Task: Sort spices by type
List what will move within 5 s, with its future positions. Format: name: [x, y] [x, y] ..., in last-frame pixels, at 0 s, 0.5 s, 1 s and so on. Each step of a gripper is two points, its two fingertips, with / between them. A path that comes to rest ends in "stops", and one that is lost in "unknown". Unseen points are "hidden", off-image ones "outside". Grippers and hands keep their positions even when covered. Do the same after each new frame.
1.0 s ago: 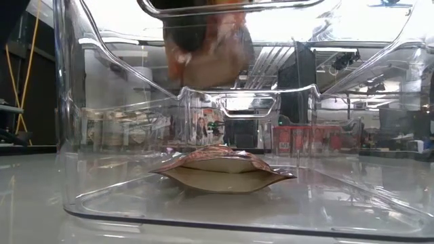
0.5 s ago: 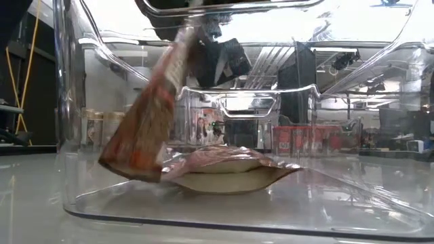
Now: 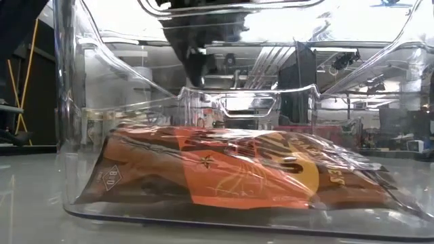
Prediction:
robot's left gripper: [197, 85]/[184, 62] [164, 44]/[160, 17] [126, 31]/[125, 25] [116, 54]/[116, 54] [115, 47]/[115, 47] [115, 48]/[115, 47] [115, 47]/[115, 47] [110, 49]/[110, 49] [109, 57]/[109, 56] stops
robot's right gripper: outside outside/[286, 3] outside [319, 11]/[319, 11] [304, 57]/[304, 57] [322, 46]/[322, 46] [331, 100]/[331, 100] [336, 86]/[336, 86] [336, 56]/[336, 56] [335, 66]/[335, 66] [336, 67]/[335, 67]

